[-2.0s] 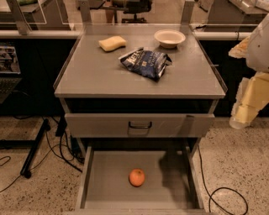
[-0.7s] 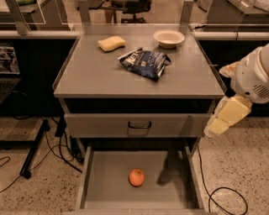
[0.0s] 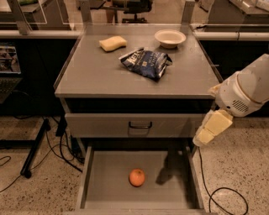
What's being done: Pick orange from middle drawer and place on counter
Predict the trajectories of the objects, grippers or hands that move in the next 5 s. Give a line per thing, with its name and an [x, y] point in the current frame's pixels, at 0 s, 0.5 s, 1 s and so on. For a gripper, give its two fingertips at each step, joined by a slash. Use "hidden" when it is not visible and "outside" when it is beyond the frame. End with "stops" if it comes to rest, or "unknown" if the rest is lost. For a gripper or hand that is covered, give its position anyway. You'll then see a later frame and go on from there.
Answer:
robot gripper with yellow fingers: [197, 143]/[210, 91] [196, 146]/[209, 95] [192, 157]/[208, 107] [177, 170]/[195, 125] [162, 183]/[183, 144] [155, 184]/[177, 146] [153, 186]/[176, 149] [145, 187]/[169, 153] [137, 188]/[161, 157] [132, 189]/[156, 161] [131, 189]/[155, 163]

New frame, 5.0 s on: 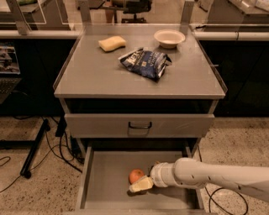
orange: [137, 178] [137, 178] [137, 178] [137, 178] [137, 178] [136, 178] [135, 179] [133, 177] [134, 175] [135, 174] [131, 172]
robot gripper with yellow fingers: [131, 189]/[155, 163] [127, 187]/[150, 163] [124, 187]/[148, 164] [123, 188]/[146, 166] [124, 186]/[141, 168] [127, 182]/[134, 171] [128, 181]/[134, 172] [125, 181]/[133, 169] [127, 181]/[135, 166] [127, 181]/[136, 163] [123, 180]/[132, 160]

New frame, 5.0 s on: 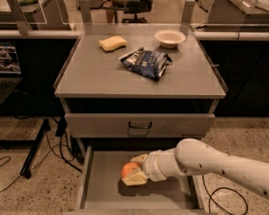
orange: [131, 172] [117, 161] [112, 157] [119, 148] [132, 129] [141, 117] [150, 105] [159, 86] [171, 72] [185, 66] [190, 61]
robot gripper with yellow fingers: [123, 180]/[132, 160] [108, 172]/[118, 148] [103, 170]/[113, 144] [109, 160]/[119, 134] [121, 141]/[131, 113] [129, 129]/[141, 100] [137, 117]/[150, 88] [146, 97]/[161, 70] [157, 81]/[176, 56] [171, 72]/[191, 54] [177, 65]/[195, 50]

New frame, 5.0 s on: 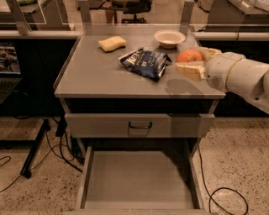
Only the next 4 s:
orange: [190, 61] [188, 55] stops
robot gripper with yellow fingers: [177, 65]/[195, 50] [175, 58]/[194, 44] [174, 57]/[193, 44] [175, 56]/[193, 44] [176, 55]/[194, 45] stops

